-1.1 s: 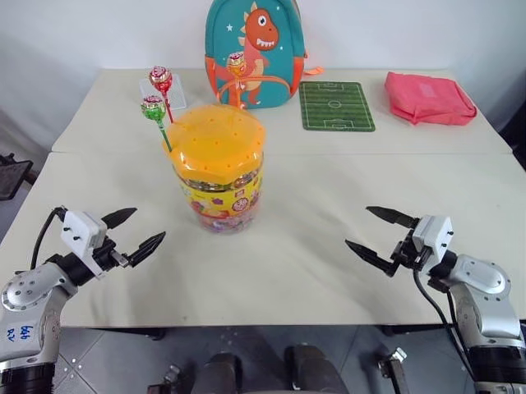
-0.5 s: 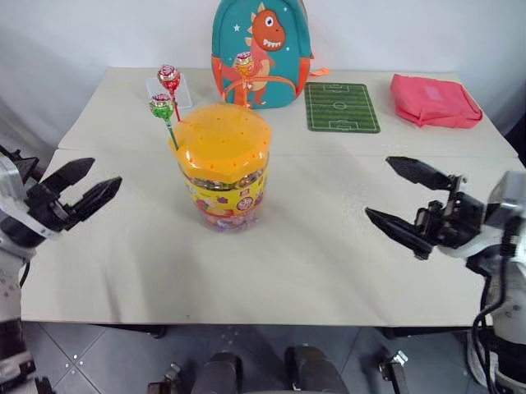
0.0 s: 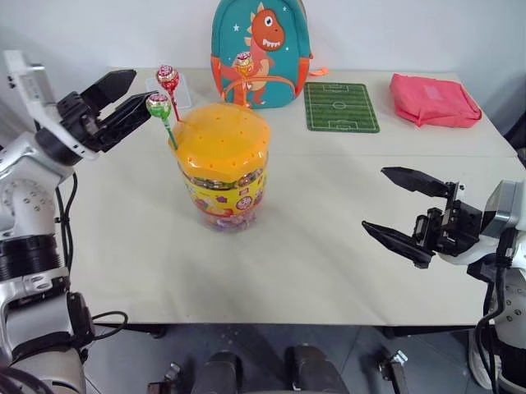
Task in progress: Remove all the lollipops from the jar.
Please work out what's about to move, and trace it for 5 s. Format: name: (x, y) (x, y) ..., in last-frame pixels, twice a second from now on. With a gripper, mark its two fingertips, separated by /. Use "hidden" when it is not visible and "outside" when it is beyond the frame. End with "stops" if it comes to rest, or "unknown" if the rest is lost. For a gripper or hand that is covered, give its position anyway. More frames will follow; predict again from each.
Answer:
red lollipop: (169, 88) (177, 86) (167, 79) (101, 50) (85, 201) (95, 213) (93, 201) (88, 204) stops
green lollipop: (162, 116) (171, 113) (164, 112) (153, 114) (155, 114) (170, 111) (174, 111) (150, 81) (109, 99) (90, 214) (107, 243)
orange lollipop: (244, 74) (248, 73) (247, 73) (236, 73) (238, 72) (251, 71) (254, 71) (245, 72) stops
left gripper: (136, 71)/(159, 92) (171, 90)/(192, 108) (183, 89)/(187, 93) (115, 54)/(118, 57) (94, 209)/(96, 211) (96, 192)/(103, 203) (121, 125)/(132, 147) (166, 89)/(172, 103) (126, 113)/(128, 116) (95, 221)/(97, 223) (93, 232)/(100, 236)
right gripper: (381, 170)/(362, 222) (379, 167)/(358, 218) (381, 161)/(358, 212) (374, 155)/(353, 209) (356, 190)/(345, 244) (357, 201)/(348, 255) (369, 188)/(354, 242) (370, 180)/(353, 236) (365, 172)/(347, 227) (350, 169)/(335, 222) (347, 167)/(332, 211)

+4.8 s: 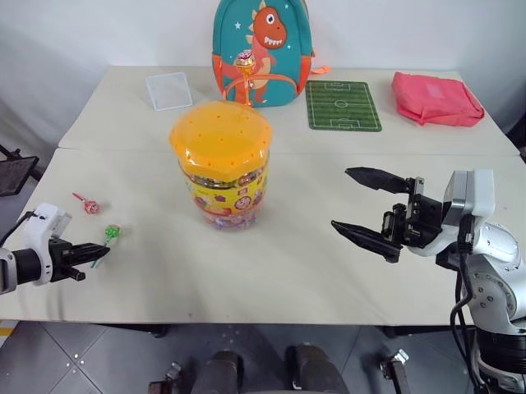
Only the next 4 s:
green lollipop: (107, 242) (107, 245) (97, 252) (91, 255) (91, 255) (94, 253) (101, 251) (105, 247) (105, 246)
orange lollipop: (246, 72) (240, 71) (225, 72) (219, 72) (218, 73) hidden (401, 173) (420, 209) (416, 223)
left gripper: (107, 247)/(110, 250) (72, 209)/(85, 216) (127, 167)/(146, 192) (132, 136)/(158, 168) (126, 128)/(154, 163) (144, 129)/(168, 169) (157, 177)/(163, 227) (157, 188)/(161, 239) (125, 192)/(141, 231)
right gripper: (344, 171)/(330, 222) (352, 162)/(335, 195) (291, 111)/(267, 128) (244, 86)/(216, 99) (232, 64)/(210, 74) (246, 11)/(238, 12) (365, 144)/(363, 146) (419, 218)/(416, 222) (414, 183)/(401, 217)

